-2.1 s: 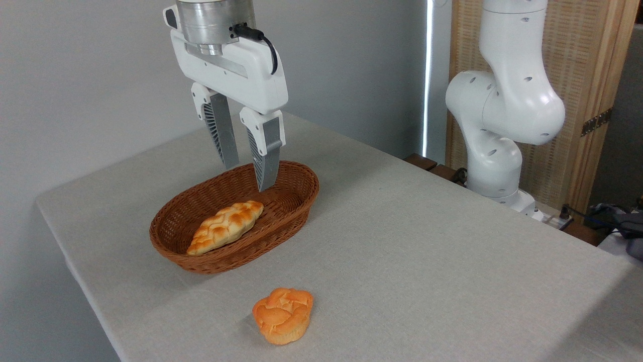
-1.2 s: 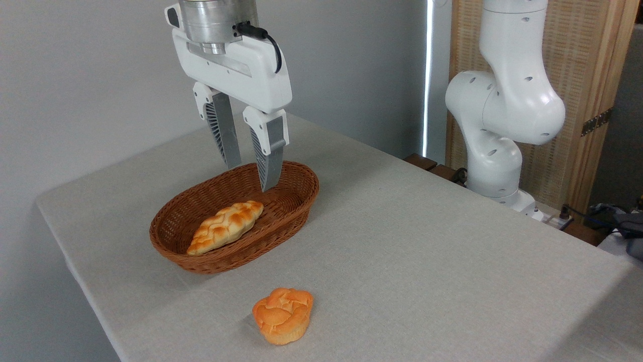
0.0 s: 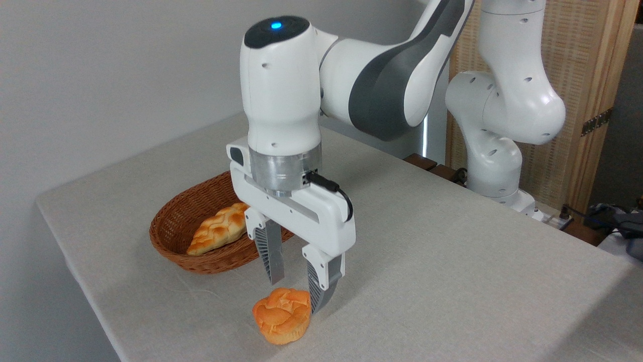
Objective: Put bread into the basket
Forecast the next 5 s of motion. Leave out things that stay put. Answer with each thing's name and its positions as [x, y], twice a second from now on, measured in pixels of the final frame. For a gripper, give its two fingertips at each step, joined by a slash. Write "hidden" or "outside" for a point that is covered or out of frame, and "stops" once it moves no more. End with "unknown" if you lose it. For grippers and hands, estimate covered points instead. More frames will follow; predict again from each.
round orange bread bun: [282, 316] [282, 316] [282, 316] [282, 316] [282, 317] [281, 299] [278, 255] [274, 214] [269, 188] [269, 181] [272, 185]
white gripper with gray fingers: [277, 282]/[318, 311] [269, 291]/[310, 321] [267, 292]/[306, 322] [267, 295]/[300, 324] [267, 299]/[293, 327] [266, 283]/[288, 310] [262, 241]/[284, 263] [259, 201]/[280, 220] [255, 178]/[275, 194] [255, 171]/[276, 186] [256, 175]/[281, 192]

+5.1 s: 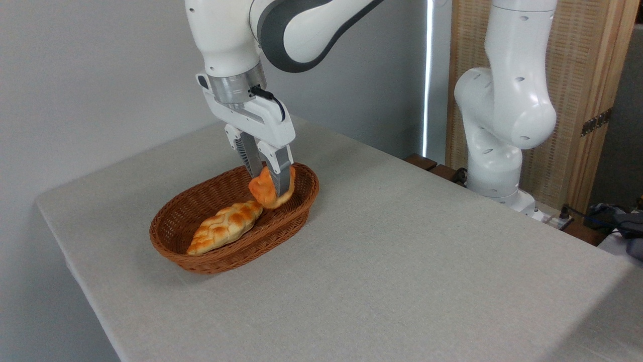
white gripper with gray fingers: [256, 176]/[282, 193] [251, 176]/[283, 193] [235, 166]/[273, 184] [252, 170]/[289, 189] [258, 175]/[294, 193] [252, 172]/[289, 191] [244, 168]/[280, 189] [238, 163]/[269, 184] [242, 168]/[275, 189] [246, 179]/[281, 198] [247, 180]/[282, 200]

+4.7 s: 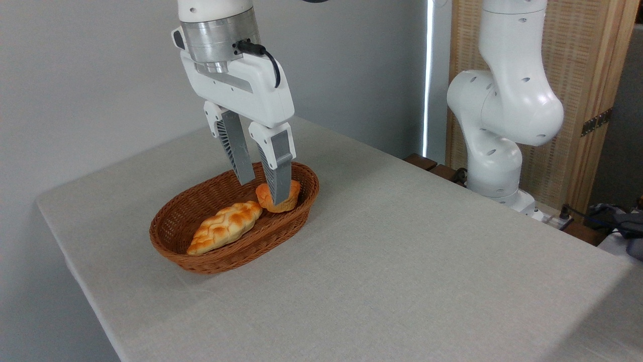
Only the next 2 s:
white gripper with gray fingers: [247, 183]/[280, 202] [247, 178]/[283, 198] [249, 172]/[285, 191] stops

